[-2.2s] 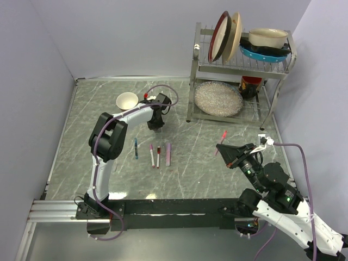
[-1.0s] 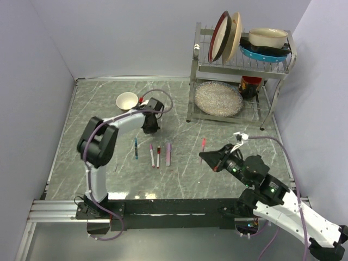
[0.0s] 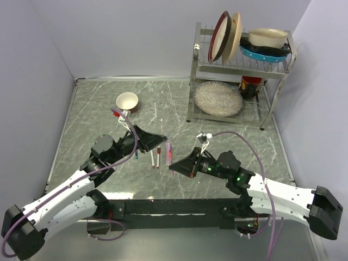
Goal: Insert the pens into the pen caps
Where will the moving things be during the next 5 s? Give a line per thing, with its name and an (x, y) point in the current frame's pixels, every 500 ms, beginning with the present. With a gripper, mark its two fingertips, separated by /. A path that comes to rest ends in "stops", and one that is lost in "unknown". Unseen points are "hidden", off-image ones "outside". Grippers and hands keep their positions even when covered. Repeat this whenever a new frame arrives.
thin pink pen: (171, 164) (168, 159) (168, 156) (168, 155) (168, 153) (168, 152) (167, 149) (166, 149) (165, 150) (164, 151) (162, 151)
robot's left gripper: (166, 137)/(166, 137) (166, 138)/(166, 138) (166, 138)/(166, 138) (167, 142)/(167, 142) (166, 146)/(168, 147) (172, 147)/(172, 147) (170, 144)/(170, 144) (169, 143)/(170, 144) (167, 138)/(171, 139) (169, 136)/(170, 137) (164, 135)/(164, 135)
robot's right gripper: (170, 166)/(170, 166) (167, 161)/(167, 161) (166, 158)/(166, 158) (166, 156)/(166, 156) (166, 153)/(166, 153) (166, 155)/(166, 155) (164, 161)/(166, 159) (161, 161)/(161, 161) (161, 162)/(161, 162) (161, 163)/(162, 163) (160, 159)/(160, 159)

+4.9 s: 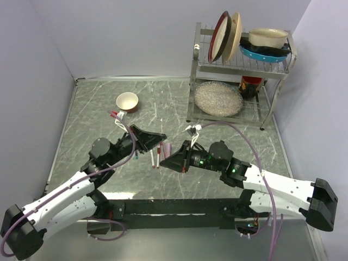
thin pink pen: (164, 152) (159, 148) (159, 146) (155, 151) (150, 157) stops
blue pen: (136, 148) (136, 148) (136, 148) (136, 148) (136, 148) (136, 148) (136, 148) (137, 148) (146, 142) (159, 148) (162, 150)
robot's left gripper: (166, 137)/(166, 137) (157, 132)/(157, 132) (159, 133)/(159, 133) (162, 134)/(162, 134) (148, 147)/(149, 147) (143, 148)/(151, 147) (132, 142)/(139, 140) (134, 142)/(135, 142) (143, 135)/(143, 135) (163, 142)/(163, 142) (162, 141)/(162, 141)
robot's right gripper: (161, 161)/(161, 160) (159, 153)/(159, 152) (155, 156)/(156, 156) (175, 148)/(179, 143) (190, 155)/(196, 148) (193, 159)/(199, 150) (192, 159)/(198, 151) (192, 159)/(198, 151) (182, 156)/(188, 153) (160, 154)/(165, 152) (154, 154)/(156, 153)

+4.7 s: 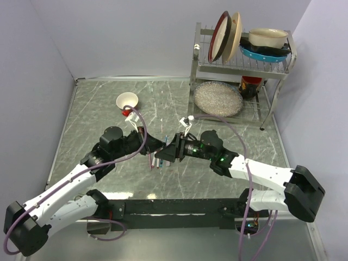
blue pen: (164, 152) (160, 149) (162, 148) (169, 147) (180, 146) (183, 146) (185, 146) (185, 146) (186, 146) stops
robot's left gripper: (165, 143)/(165, 143) (161, 139)/(161, 139) (157, 137)/(159, 137) (132, 138)/(137, 126) (112, 144)/(110, 130) (112, 161)/(110, 149) (114, 168)/(112, 157) (113, 169)/(111, 158) (111, 167)/(109, 160) (110, 162)/(109, 157) (110, 158)/(110, 158)
robot's right gripper: (155, 155)/(159, 153) (154, 153)/(156, 152) (154, 153)/(154, 153) (166, 151)/(166, 151) (174, 151)/(175, 151) (178, 151)/(179, 151) (179, 151)/(179, 151) (179, 151)/(180, 151) (180, 151)/(180, 151) stops

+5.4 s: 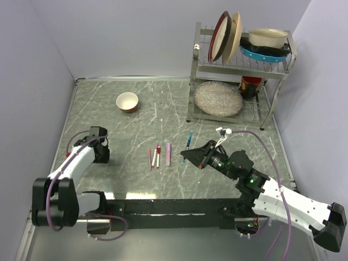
blue pen: (188, 146) (174, 157) (164, 168) (160, 165) (160, 165) (160, 164) (160, 163) (160, 162) (161, 157) stops
robot's left gripper: (107, 158)/(107, 158) (129, 140)/(129, 139) (149, 137)/(149, 137) (153, 140)/(153, 140) (154, 140)/(154, 140) (155, 141)/(155, 141) (154, 143)/(154, 143) (155, 144)/(155, 144) (154, 145)/(158, 146) (157, 137)/(161, 139) (160, 137)/(161, 137)
robot's right gripper: (182, 152)/(182, 151) (169, 163)/(170, 163) (161, 175)/(161, 174) (157, 172)/(158, 171) (157, 171)/(158, 171) (157, 170)/(158, 170) (157, 168)/(157, 168) (158, 167)/(159, 167) stops

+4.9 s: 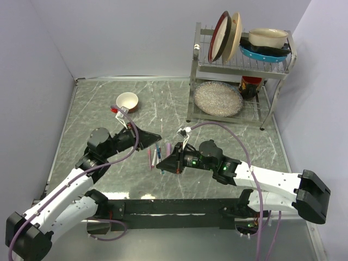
blue pen: (160, 158) (158, 160) (157, 156) (158, 148) (153, 140) (141, 142) (137, 152) (139, 156) stops
clear pen cap: (157, 142) (154, 145) (151, 142) (154, 133) (148, 127) (139, 131) (137, 141) (139, 145) stops
robot's left gripper: (160, 137)/(160, 137) (157, 141)/(157, 141) (153, 137)/(153, 137) (157, 128)/(157, 128) (154, 123)/(155, 123) (141, 123)/(142, 123) (138, 138)/(139, 138) (138, 143)/(140, 142) (130, 124)/(146, 124) (131, 134)/(143, 142) (132, 136)/(145, 143)
robot's right gripper: (157, 166)/(157, 165) (156, 166)/(157, 166) (156, 161)/(156, 160) (156, 154)/(156, 153) (159, 137)/(162, 135) (180, 149)/(186, 140) (187, 152)/(194, 143) (188, 152)/(197, 145) (193, 150)/(203, 145) (204, 138)/(216, 138) (205, 137)/(218, 137)

